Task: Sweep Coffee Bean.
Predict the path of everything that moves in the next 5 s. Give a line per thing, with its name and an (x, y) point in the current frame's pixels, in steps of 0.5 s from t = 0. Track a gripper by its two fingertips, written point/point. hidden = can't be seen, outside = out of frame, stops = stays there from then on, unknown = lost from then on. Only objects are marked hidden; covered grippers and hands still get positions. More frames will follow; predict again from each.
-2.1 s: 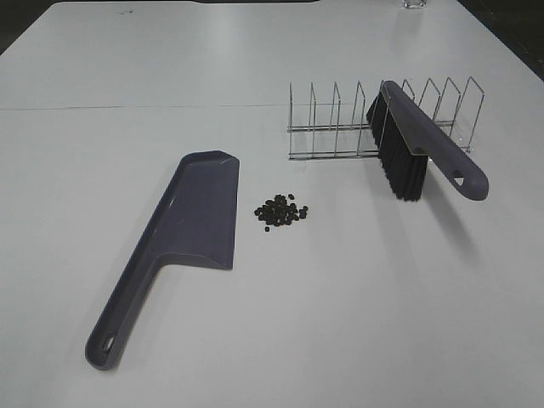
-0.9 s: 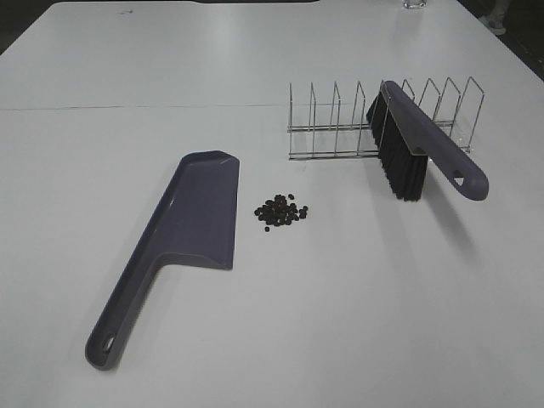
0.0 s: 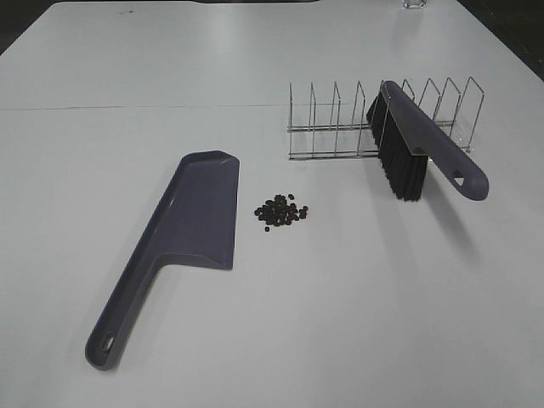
left gripper: outside outside outside outside outside outside (9, 269)/(68, 269) (64, 269)/(154, 278) (83, 278)/(168, 289) (87, 283)/(169, 294) (94, 285)/(169, 295)

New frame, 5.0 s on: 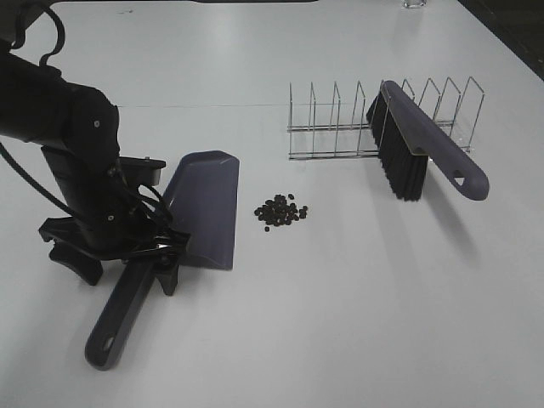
purple-gray dustpan: (173, 243) (173, 242) (168, 243) (161, 246) stops
left gripper: (94, 285)/(169, 295) (115, 284)/(156, 290) (116, 286)/(145, 291) (107, 288)/(136, 295) stops
right gripper: outside outside outside outside outside outside (542, 115)/(542, 119) (442, 104)/(508, 110) (409, 113)/(482, 117) (396, 127)/(461, 129) (387, 140)/(439, 139)

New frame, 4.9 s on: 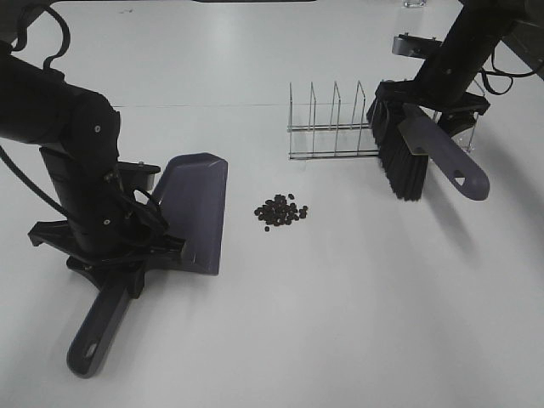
purple-gray dustpan: (158, 247) (158, 247) (158, 247) (157, 248) (155, 248) (165, 247) (171, 240) stops
purple-gray hand brush with black bristles: (418, 143) (423, 144) (439, 148) (461, 143) (461, 130) (444, 180) (422, 198) (369, 222) (316, 247) (232, 230) (221, 212)
dark coffee beans: (280, 212) (280, 212) (280, 212) (280, 212) (280, 212) (280, 212) (280, 212) (279, 212) (277, 212) hidden (186, 234)
left gripper: (105, 292)/(135, 298) (105, 292)/(135, 298) (105, 292)/(135, 298) (103, 292)/(134, 299) (100, 293)/(132, 299) (108, 287)/(137, 296) (117, 277)/(144, 287) (117, 274)/(144, 285) (117, 271)/(144, 283) stops
right gripper: (385, 139)/(442, 139) (397, 144)/(422, 141) (409, 151)/(438, 148) (428, 151)/(463, 147) (429, 141)/(466, 136) (411, 188)/(440, 180) (390, 196)/(418, 187) (338, 215)/(368, 210) (286, 235)/(317, 233) (215, 220)/(246, 228) (199, 198)/(228, 208)

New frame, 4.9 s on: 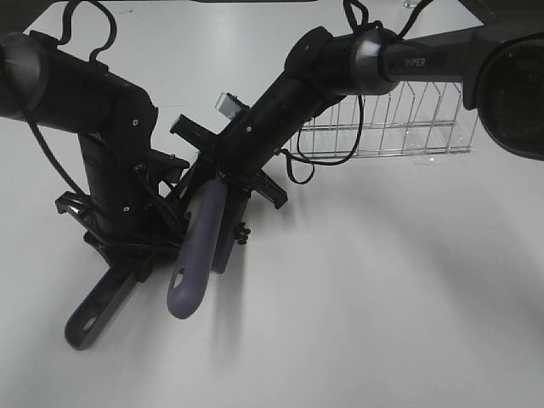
purple-gray hand brush with black bristles: (210, 217) (251, 198) (281, 170) (296, 210) (265, 222) (217, 195) (260, 184) (315, 154) (304, 201) (270, 211) (249, 189)
dark coffee beans: (191, 231) (171, 241) (170, 241) (170, 241) (165, 243) (158, 244) (158, 244) (158, 244) (159, 245) (159, 245) (154, 248)
right gripper: (188, 201)/(217, 212) (230, 191)/(259, 194) (257, 163)/(289, 165) (270, 199)/(301, 200) (243, 208)/(273, 213) (198, 177)/(230, 187) (237, 175)/(268, 177) (291, 154)/(324, 150) (276, 198)/(308, 196) (245, 204)/(276, 206) (230, 179)/(262, 184)

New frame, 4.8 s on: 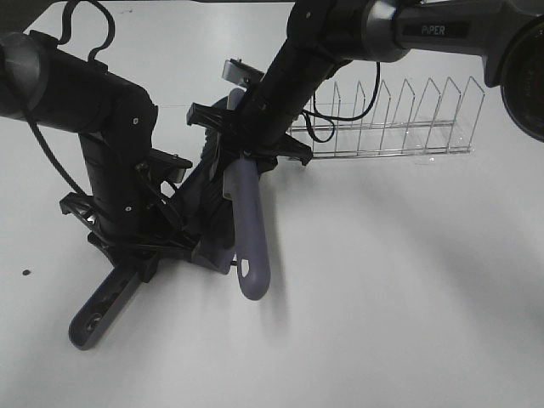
purple-gray dustpan: (175, 238) (166, 245) (157, 252) (155, 254) (157, 251) (159, 250) (161, 249) (163, 249) (165, 251) stops
purple-gray hand brush with black bristles: (233, 192) (274, 184) (316, 177) (331, 214) (263, 253) (272, 242) (309, 213) (346, 185) (420, 184) (496, 185) (488, 186)
dark coffee beans: (158, 245) (149, 252) (140, 260) (137, 261) (140, 258) (141, 258) (142, 258) (143, 258) (146, 262) (149, 266) (149, 266)
left gripper: (119, 271)/(145, 282) (108, 279)/(135, 291) (98, 286)/(124, 300) (94, 288)/(121, 302) (97, 285)/(124, 299) (99, 285)/(127, 298) (101, 285)/(129, 298) (104, 286)/(132, 298) (107, 290)/(136, 301) (111, 295)/(141, 303) (111, 295)/(141, 303)
right gripper: (216, 181)/(246, 188) (252, 176)/(285, 178) (288, 170)/(324, 168) (299, 208)/(336, 205) (237, 240)/(272, 242) (245, 229)/(281, 232) (279, 204)/(316, 204) (312, 178)/(351, 175) (387, 187)/(424, 184) (465, 198)/(500, 195) (459, 197)/(492, 194)

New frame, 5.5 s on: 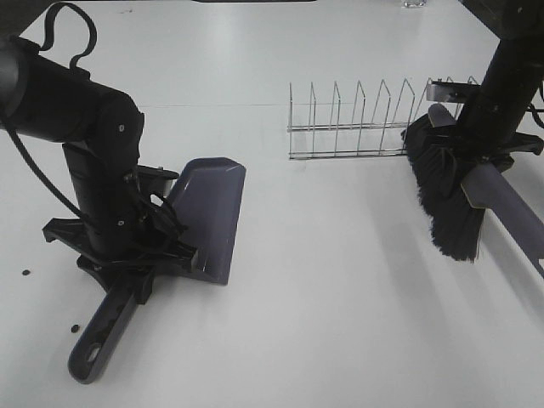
purple-gray dustpan: (167, 253) (167, 253) (167, 253) (167, 253) (167, 253) (167, 253) (174, 241) (180, 219) (172, 215) stops
purple-gray hand brush with black bristles: (474, 187) (460, 174) (449, 159) (444, 146) (446, 137) stops
dark coffee beans: (149, 266) (149, 266) (149, 266) (149, 266) (149, 266) (149, 266) (157, 255) (163, 237) (156, 235) stops
left gripper: (111, 295)/(141, 303) (111, 295)/(141, 303) (111, 295)/(141, 303) (111, 295)/(141, 303) (111, 295)/(141, 303) (111, 295)/(141, 303) (120, 282)/(150, 290) (127, 263)/(157, 269) (118, 258)/(154, 264) (84, 230)/(139, 236) (30, 176)/(88, 178)
right gripper: (448, 196)/(479, 193) (435, 178)/(465, 176) (424, 159)/(452, 157) (415, 141)/(445, 141) (409, 124)/(445, 128) (399, 109)/(447, 113) (405, 77)/(452, 85) (430, 87)/(483, 98) (463, 120)/(521, 134) (492, 119)/(542, 134) outside

